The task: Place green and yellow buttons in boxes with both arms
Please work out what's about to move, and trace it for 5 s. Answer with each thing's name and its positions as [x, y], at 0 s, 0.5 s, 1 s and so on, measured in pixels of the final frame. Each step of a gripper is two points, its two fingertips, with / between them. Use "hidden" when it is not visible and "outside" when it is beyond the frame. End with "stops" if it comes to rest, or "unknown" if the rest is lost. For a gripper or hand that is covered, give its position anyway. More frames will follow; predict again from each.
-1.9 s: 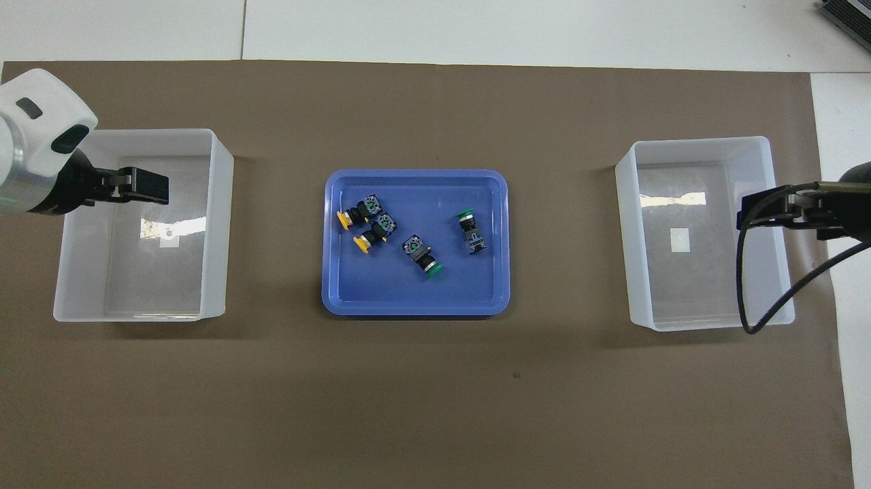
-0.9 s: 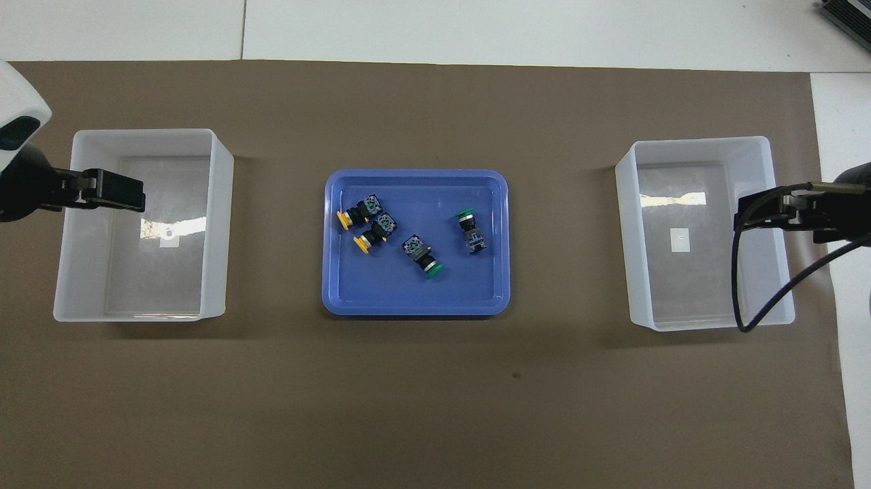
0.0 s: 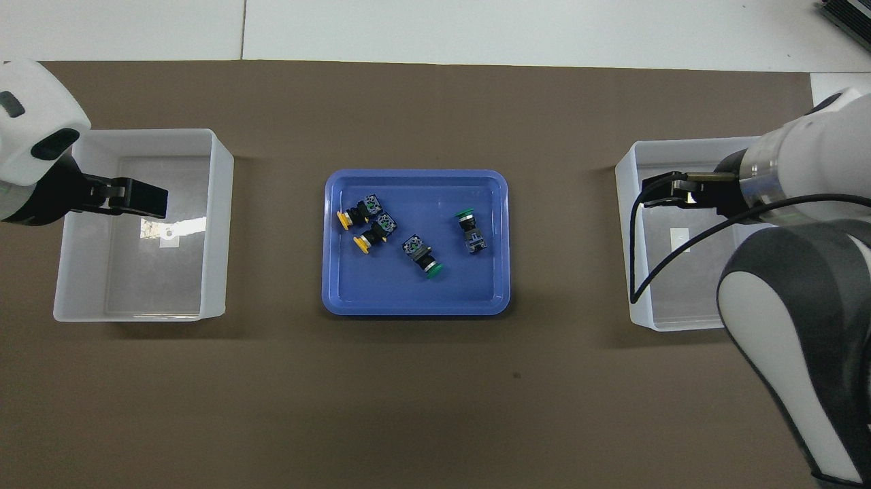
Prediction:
green button: [471, 231] [471, 231] [471, 231] [471, 231] [471, 231] [471, 231] [503, 211] [540, 199] [588, 201] [688, 215] [700, 232]
robot's left gripper: [158, 207]/[80, 203] [211, 225]/[138, 219] [296, 228]/[232, 231] [337, 217]/[279, 221] [345, 212]/[290, 217] [375, 212]/[326, 215] [384, 216]/[339, 218] [396, 220]/[349, 223] [400, 228]/[354, 219] [401, 236]/[360, 223] [399, 239]/[365, 227]
robot's right gripper: [722, 205]/[654, 199] [637, 192]/[576, 192] [557, 197]/[503, 204] [528, 217]/[478, 227] [503, 233]/[460, 244] [482, 239]/[465, 244] [506, 221]/[490, 224] [574, 214]/[555, 215] [655, 229]/[636, 229] [714, 237]/[695, 238] [716, 250]/[698, 250]

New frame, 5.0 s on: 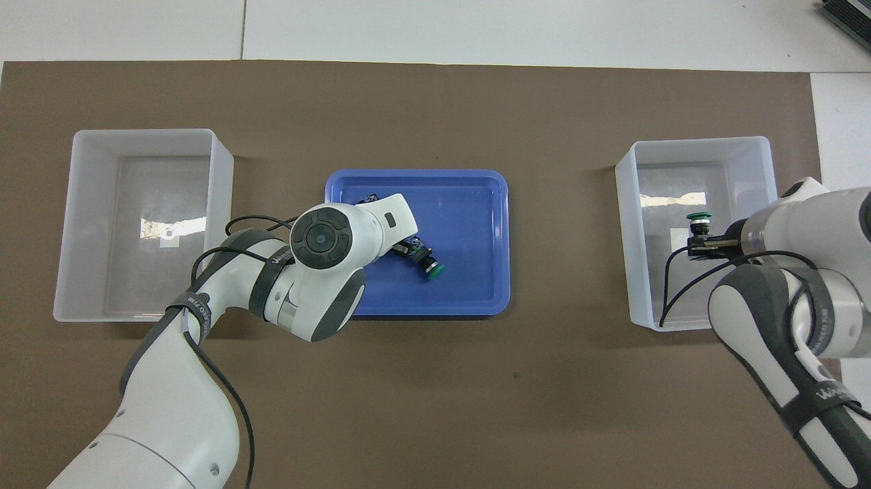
yellow button: hidden hidden [369, 235] [314, 208] [223, 175] [171, 177] [149, 203] [159, 222] [164, 229] stops
robot's left gripper: [399, 239]/[365, 227] [392, 236]/[372, 229] [388, 242]/[368, 234] [337, 210]/[313, 204] [226, 170]/[199, 170] [180, 183]/[155, 186] [166, 206]/[142, 209] [171, 210]/[143, 213] [175, 187]/[120, 191] [242, 176]/[185, 179] [258, 180]/[202, 183]
robot's right gripper: [716, 249]/[698, 250] [718, 250]/[701, 250] [719, 248]/[702, 248] [724, 248]/[699, 248] [735, 239]/[702, 239] [749, 232]/[697, 232] [665, 199]/[608, 208] [552, 205]/[499, 221] [488, 224]/[439, 242] [456, 229]/[411, 248] [446, 233]/[405, 253]

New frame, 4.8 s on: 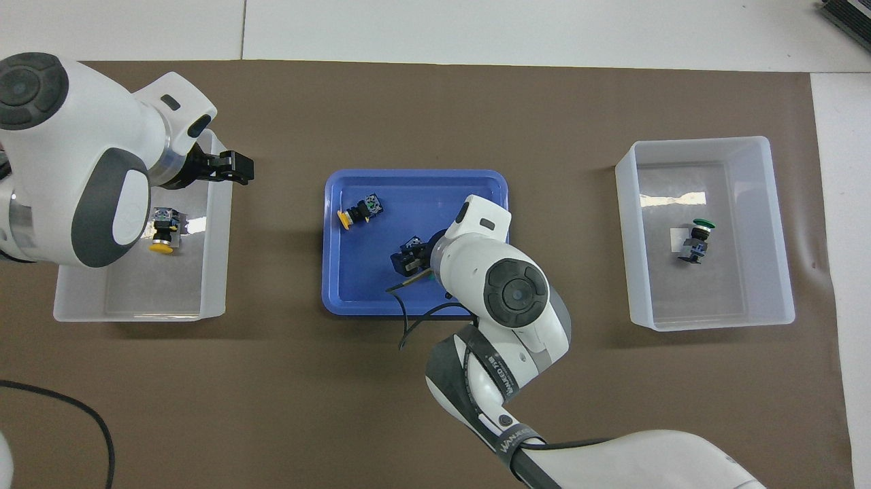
green button: [425, 258] [436, 248] [476, 235] [557, 226] [625, 230] [688, 244] [691, 247] [683, 244] stops
yellow button: [359, 212] [359, 212] [359, 212] [359, 212] [359, 212] hidden hidden hidden hidden [170, 166] [140, 176]
robot's left gripper: [256, 179]/[200, 182] [257, 180]/[202, 183] [280, 179]/[231, 179] [347, 188]/[302, 183] [384, 211]/[341, 195] [385, 223]/[347, 200] [391, 233]/[358, 211] [383, 230]/[366, 219] [367, 220]/[348, 210] [233, 179]/[208, 175] [152, 179]/[127, 179]
robot's right gripper: [447, 231]/[404, 249] [440, 237]/[411, 251] [470, 218]/[450, 226] [582, 211]/[559, 214] [670, 216]/[647, 216] [719, 231]/[695, 233] [699, 230]/[678, 232] [700, 227]/[670, 231] [750, 205]/[696, 210] [808, 196]/[740, 194] [825, 199]/[752, 196]

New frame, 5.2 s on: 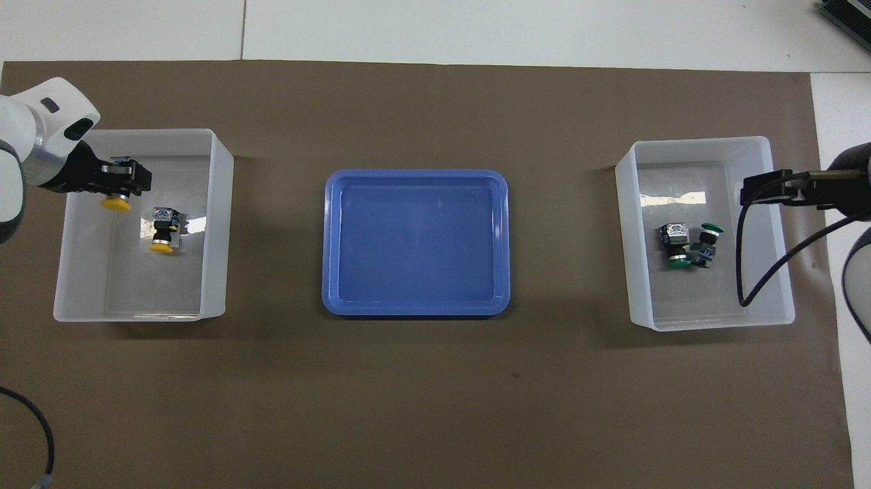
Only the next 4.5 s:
yellow button: [118, 183] [112, 213] [116, 220] [134, 225] stops
robot's left gripper: [140, 188]/[116, 188] [131, 213]/[108, 216] [132, 224]/[108, 227] [141, 208]/[102, 211] [136, 183]/[92, 183] [154, 190]/[104, 188] [139, 203]/[78, 198] [144, 228]/[71, 220] [140, 221]/[66, 217] [141, 218]/[68, 215]
robot's right gripper: [826, 200]/[752, 196] [819, 206]/[746, 204] [800, 224]/[727, 224] [809, 229]/[736, 227] [823, 224]/[747, 222] [825, 227]/[749, 224] [818, 228]/[743, 225] [813, 230]/[738, 228] [819, 230]/[744, 227] [822, 231]/[746, 226]

